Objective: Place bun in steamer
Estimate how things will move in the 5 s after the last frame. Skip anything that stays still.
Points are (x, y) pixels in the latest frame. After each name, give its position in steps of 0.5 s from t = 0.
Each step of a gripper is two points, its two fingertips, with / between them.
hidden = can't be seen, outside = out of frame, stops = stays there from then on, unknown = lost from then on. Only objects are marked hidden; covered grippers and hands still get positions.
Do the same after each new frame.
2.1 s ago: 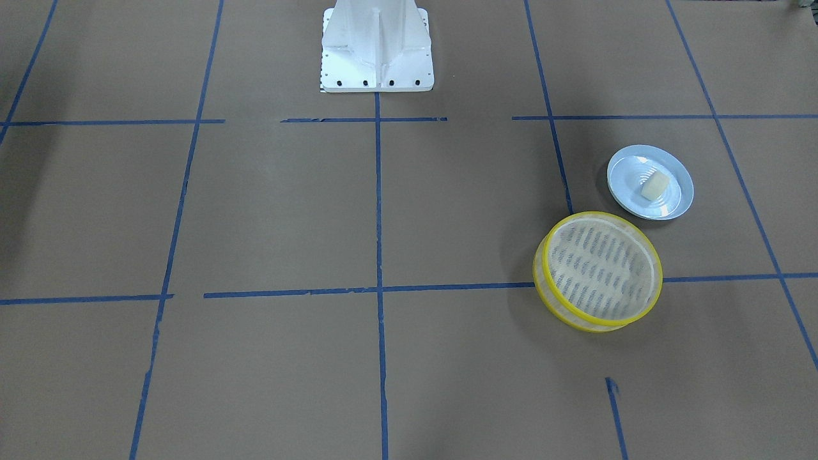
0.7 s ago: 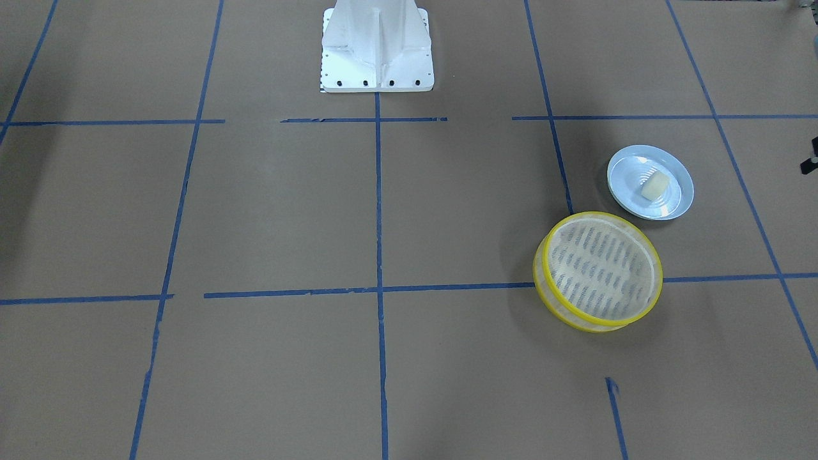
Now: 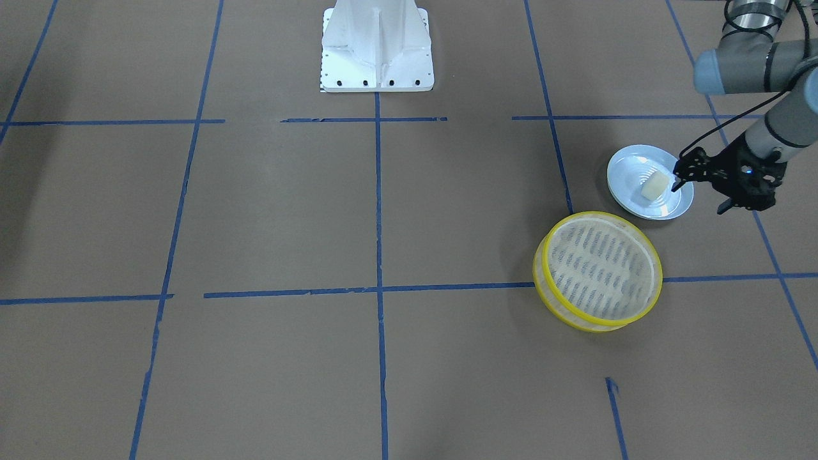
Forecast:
white bun: (654, 185) (654, 185) (654, 185) (654, 185) (654, 185) (654, 185) (652, 184) (648, 186) (637, 202) (625, 219) (613, 238)
robot's left gripper: (720, 211)/(678, 190) (688, 200)/(649, 180) (672, 191)/(637, 172) (668, 192)/(637, 174) (663, 196)/(634, 179) (663, 194)/(640, 181) (656, 191)/(644, 184) (649, 186)/(638, 180) (647, 193)/(636, 187) (609, 241)/(596, 237) (604, 257)/(592, 255)

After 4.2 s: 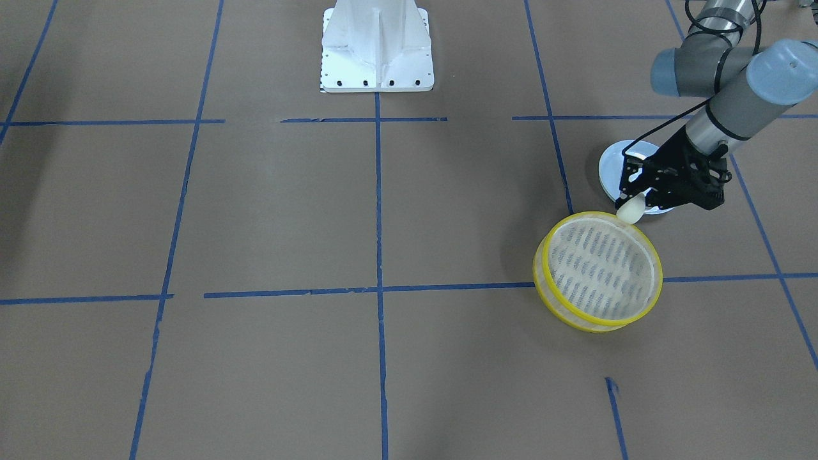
white bun: (631, 210) (619, 228) (607, 247) (597, 262) stops
robot's left gripper: (630, 213)/(618, 207) (606, 251)/(593, 249) (602, 259)/(589, 258) (598, 262)/(582, 260) (603, 264)/(582, 262) (623, 272)/(585, 268) (671, 263)/(621, 258) (780, 231)/(727, 223) outside outside outside

